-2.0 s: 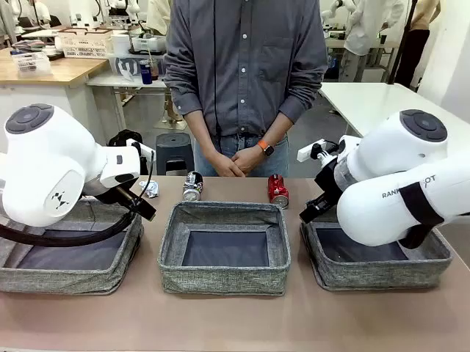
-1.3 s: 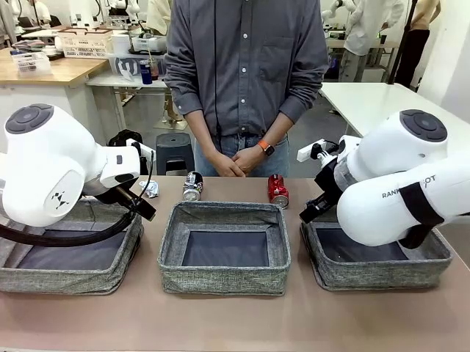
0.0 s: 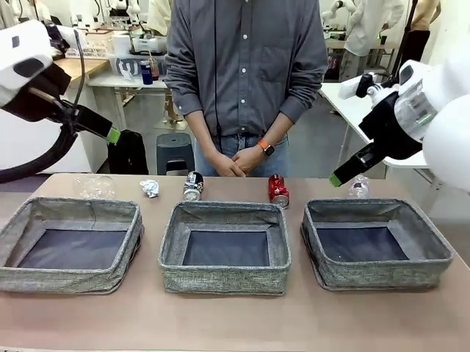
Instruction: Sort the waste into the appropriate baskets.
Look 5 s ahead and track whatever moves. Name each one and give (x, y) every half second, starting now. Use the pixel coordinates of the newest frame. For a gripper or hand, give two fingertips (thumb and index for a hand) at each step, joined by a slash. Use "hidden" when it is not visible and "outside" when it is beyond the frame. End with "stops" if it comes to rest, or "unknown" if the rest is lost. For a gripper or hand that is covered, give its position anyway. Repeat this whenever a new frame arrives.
hand on the left: (240, 168)/(245, 176) (239, 168)/(245, 177) (239, 168)/(245, 177) (240, 169)/(246, 177) (239, 169)/(244, 177) (241, 174)/(238, 178) stops
hand on the right: (233, 158)/(236, 169) (232, 158)/(235, 169) (232, 159)/(235, 169) (233, 159)/(236, 169) (239, 155)/(236, 164) (284, 154)/(289, 166) (326, 161)/(349, 175) (324, 160)/(347, 174) stops
robot's left gripper: (112, 137)/(81, 124) (80, 140)/(74, 157) (54, 111)/(50, 149) (45, 112)/(48, 153) stops
robot's right gripper: (364, 160)/(336, 178) (378, 171)/(366, 156) (438, 154)/(448, 115) (426, 165)/(430, 129) (429, 164)/(434, 128) (429, 164)/(434, 128) (429, 163)/(435, 128) (430, 163)/(435, 128) (428, 153)/(424, 124) (402, 144)/(374, 148) (422, 149)/(390, 158)

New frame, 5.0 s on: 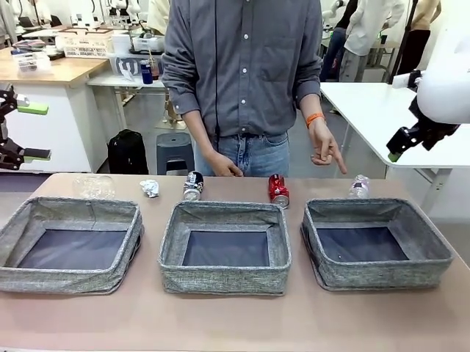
hand on the right: (324, 159)/(345, 173) (322, 159)/(344, 173) (321, 159)/(343, 173) (321, 159)/(342, 173) (320, 159)/(340, 174) (319, 160)/(340, 174) (319, 160)/(339, 174) (318, 159)/(339, 173) (317, 159)/(337, 173) (311, 161)/(329, 175) (303, 162)/(322, 175)
robot's right gripper: (422, 149)/(390, 158) (421, 160)/(390, 167) (398, 175)/(369, 177) (387, 187)/(358, 186) (379, 196)/(351, 194) (379, 196)/(350, 194) (376, 199)/(348, 196) (374, 199)/(346, 195) (360, 202)/(348, 200) (355, 198)/(353, 198) (356, 193)/(355, 192)

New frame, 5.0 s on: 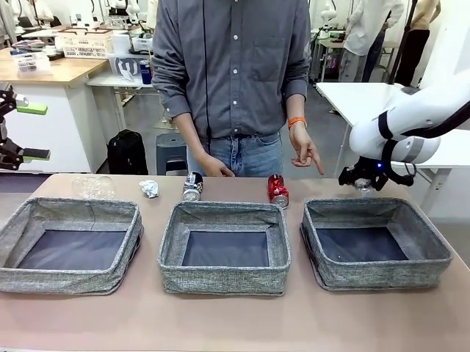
clear plastic bottle with blue cap: (364, 187) (371, 149) (384, 149) (397, 149) (371, 126) (317, 100) (287, 89) (242, 70) (225, 62) (228, 57) (231, 52)
hand on the left: (234, 175)/(226, 180) (220, 176)/(213, 182) (206, 177)/(199, 184) (192, 177)/(185, 187) (192, 177)/(186, 188) (198, 176)/(192, 188) (200, 177)/(194, 188) (203, 176)/(197, 187) (207, 171)/(200, 180) (172, 171)/(155, 183) (137, 170)/(110, 186)
hand on the right: (303, 162)/(322, 175) (281, 167)/(283, 175) (269, 172)/(272, 180) (256, 177)/(262, 186) (261, 178)/(267, 188) (269, 178)/(275, 188) stops
robot's right gripper: (356, 193)/(355, 192) (361, 155)/(361, 155) (391, 158)/(391, 158) (391, 165)/(391, 165) (370, 150)/(370, 150) (303, 125)/(303, 125) (296, 120)/(296, 120) (245, 103)/(245, 103) (225, 95)/(225, 95) (222, 87)/(222, 87) (230, 85)/(230, 85)

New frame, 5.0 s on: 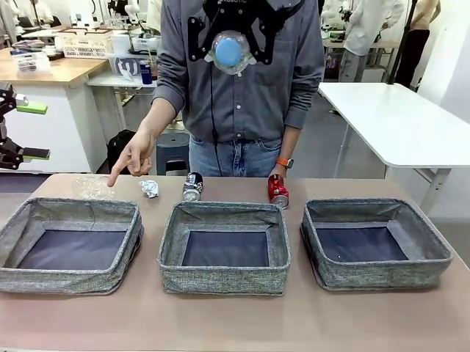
clear plastic bottle with blue cap: (231, 52) (230, 52) (230, 52) (194, 78) (113, 144) (74, 193) (76, 208) (78, 220) (80, 222) (72, 231) (56, 249)
hand on the left: (137, 170)/(110, 186) (138, 169)/(111, 185) (138, 168)/(113, 185) (139, 167)/(114, 183) (140, 166)/(116, 182) (140, 166)/(117, 182) (141, 166)/(118, 182) (142, 166)/(120, 182) (143, 166)/(122, 182) (145, 166)/(124, 182) (152, 163)/(133, 178)
robot's left gripper: (46, 112)/(48, 152) (46, 112)/(48, 152) (46, 112)/(48, 152) (37, 134)/(30, 167) outside outside stops
robot's right gripper: (230, 85)/(230, 85) (228, 85)/(228, 85) (228, 85)/(228, 85) (216, 90)/(216, 90) (91, 186)/(91, 186) (75, 204)/(75, 204) (68, 250)/(68, 250) (72, 225)/(72, 225) (93, 218)/(53, 229) (93, 216)/(54, 226) (96, 209)/(53, 219)

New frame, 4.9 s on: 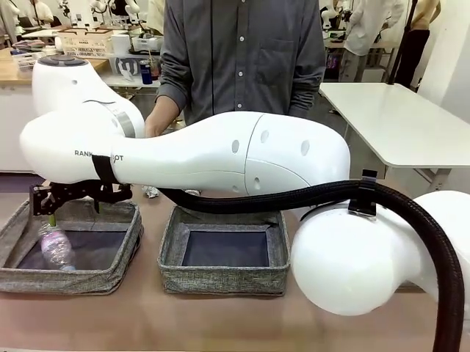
clear plastic bottle with blue cap: (57, 249) (54, 249) (74, 243) stops
hand on the left: (146, 166)/(126, 181) (175, 151)/(164, 164) (185, 176)/(180, 186) (181, 176)/(176, 186) (180, 176)/(174, 186) (187, 175)/(182, 186) (195, 175)/(190, 186) (197, 175)/(191, 186) (196, 175)/(190, 186) (206, 162)/(199, 168) (180, 152)/(161, 165)
hand on the right: outside (267, 178)/(273, 188) (256, 179)/(262, 188) (251, 178)/(256, 187) (251, 177)/(257, 187) (262, 177)/(268, 186) (270, 177)/(275, 187) stops
robot's left gripper: outside outside outside outside outside (95, 117)/(89, 156) (109, 133)/(104, 173) (109, 128)/(103, 167) stops
robot's right gripper: (95, 211)/(53, 221) (128, 194)/(87, 210) (183, 207)/(138, 225) (193, 223)/(148, 238) (241, 207)/(196, 193) (322, 187)/(302, 136) (368, 152)/(363, 94) (368, 138)/(364, 77) stops

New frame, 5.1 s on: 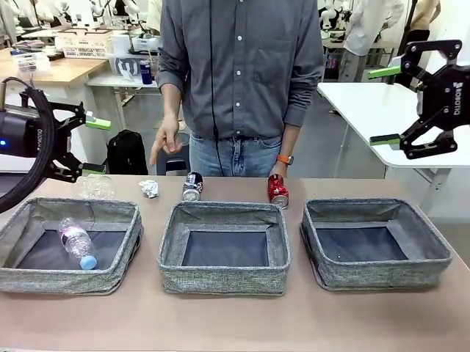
crumpled white paper ball: (149, 188) (149, 188) (149, 188) (149, 188) (149, 188) (149, 188) (149, 188) (149, 188) (148, 189) (148, 190) (139, 185)
hand on the left: (173, 150)/(151, 165) (173, 151)/(154, 169) (175, 150)/(156, 169) (176, 150)/(157, 169) stops
robot's left gripper: (109, 128)/(103, 167) (109, 128)/(103, 167) (143, 142)/(119, 155) (155, 148)/(129, 155) (130, 173)/(100, 175) (148, 174)/(119, 175) (158, 187)/(131, 188) (160, 195)/(134, 195) (150, 196)/(147, 196) (152, 194)/(144, 194) (144, 193)/(142, 193)

